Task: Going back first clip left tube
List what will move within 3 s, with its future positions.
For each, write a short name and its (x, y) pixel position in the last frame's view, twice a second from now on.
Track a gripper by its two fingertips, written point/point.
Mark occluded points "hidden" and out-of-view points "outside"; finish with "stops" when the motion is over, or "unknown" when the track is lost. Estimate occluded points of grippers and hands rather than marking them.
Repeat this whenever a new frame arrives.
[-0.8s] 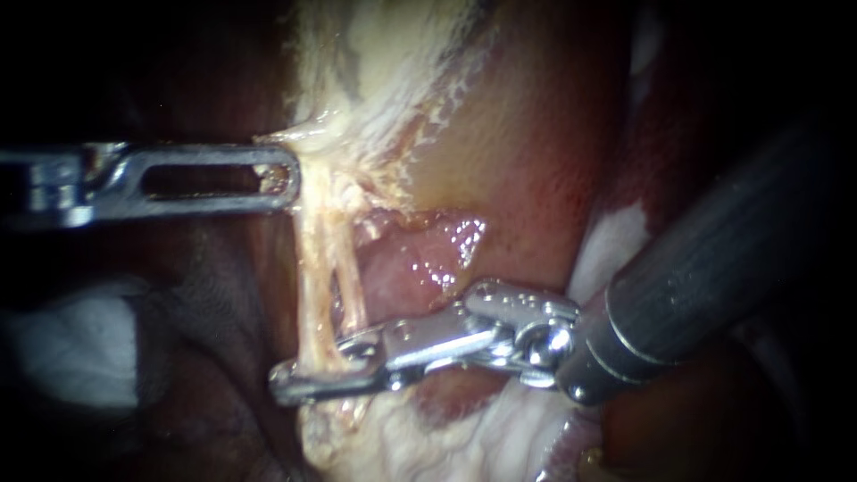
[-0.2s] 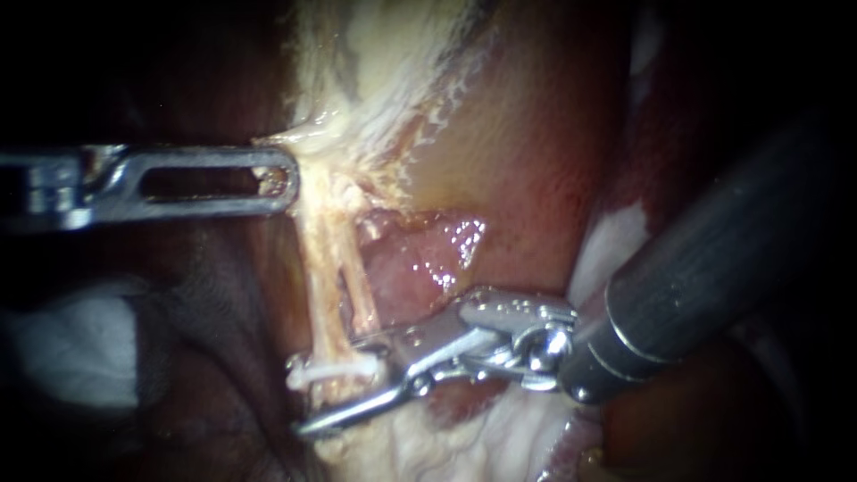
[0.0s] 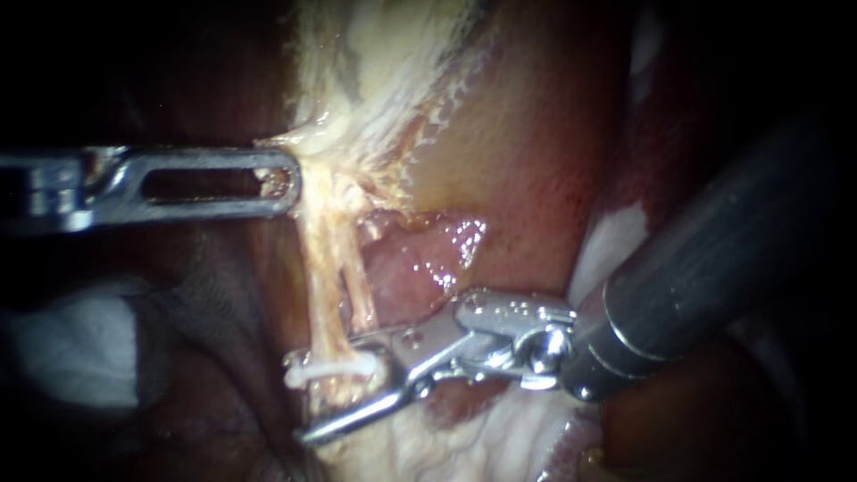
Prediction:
white surgical clip: (331, 370) (323, 355) (331, 358) (340, 362) (352, 366) (366, 370) (374, 372)
pale gallbladder with tubes: (364, 153) (367, 155) (367, 156) (367, 157) (375, 162) (386, 168) (392, 171)
left gripper: (299, 187)/(292, 175) (305, 190)/(297, 178) (302, 190)/(294, 177) (299, 189)/(291, 177) (316, 199)/(308, 187) (339, 212)/(331, 200) (352, 220)/(344, 208)
right gripper: (287, 359)/(300, 438) (277, 341)/(289, 427) (328, 326)/(344, 414) (378, 311)/(399, 400) (439, 287)/(461, 383) (503, 260)/(524, 366) (541, 244)/(562, 355)

